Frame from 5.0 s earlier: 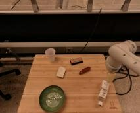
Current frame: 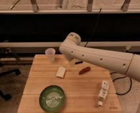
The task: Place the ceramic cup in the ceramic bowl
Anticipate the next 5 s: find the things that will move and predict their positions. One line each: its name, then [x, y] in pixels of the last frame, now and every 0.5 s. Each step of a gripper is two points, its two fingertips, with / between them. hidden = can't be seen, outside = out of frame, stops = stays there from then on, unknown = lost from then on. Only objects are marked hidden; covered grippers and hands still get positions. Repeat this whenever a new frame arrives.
robot's right gripper: [72, 66]/[65, 53] [69, 64]/[61, 52] [68, 63]/[59, 51] [65, 62]/[56, 50] [63, 61]/[54, 50] [62, 61]/[52, 51] [61, 61]/[52, 51] [61, 61]/[51, 52] [60, 61]/[51, 52] stops

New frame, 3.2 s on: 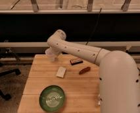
translucent plastic cup: [51, 55] [51, 55] [51, 55] [51, 55] [51, 55] [51, 57] [51, 59] [52, 61] [52, 62] [52, 64] [52, 66]
robot's right gripper: [61, 61]/[51, 51] [60, 61]/[51, 52] [60, 61]/[51, 52] [60, 61]/[51, 53] [60, 61]/[51, 54] [58, 61]/[53, 56] [57, 61]/[54, 58] [58, 61]/[56, 59] [58, 62]/[57, 61] [59, 64]/[58, 63] [58, 65]/[57, 65]

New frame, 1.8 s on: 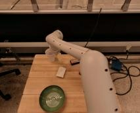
translucent plastic cup: [51, 55] [51, 56] [51, 58] [51, 60] [52, 62] [52, 63] [52, 65] [53, 67] [53, 69] [53, 70] [54, 72]
robot's right gripper: [60, 61]/[51, 53] [59, 62]/[51, 55] [57, 61]/[54, 58] [59, 62]/[55, 59] [58, 61]/[57, 60] [59, 63]/[58, 62] [58, 65]/[57, 64] [58, 67]/[57, 66] [58, 70]/[57, 69] [59, 73]/[57, 72] [60, 76]/[58, 75]

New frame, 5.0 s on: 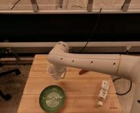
translucent plastic cup: [54, 72] [54, 73] [54, 75] [54, 76] [55, 77] [55, 78] [55, 80] [56, 81] [56, 82] [56, 83] [56, 84]
robot's right gripper: [60, 76]/[58, 75] [61, 79]/[60, 78] [62, 82]/[61, 81] [62, 83]/[61, 82] [62, 84]/[61, 83] [62, 85]/[61, 84] [63, 86]/[61, 85] [63, 86]/[61, 86] [63, 86]/[61, 86] [63, 87]/[62, 86] [64, 88]/[60, 86]

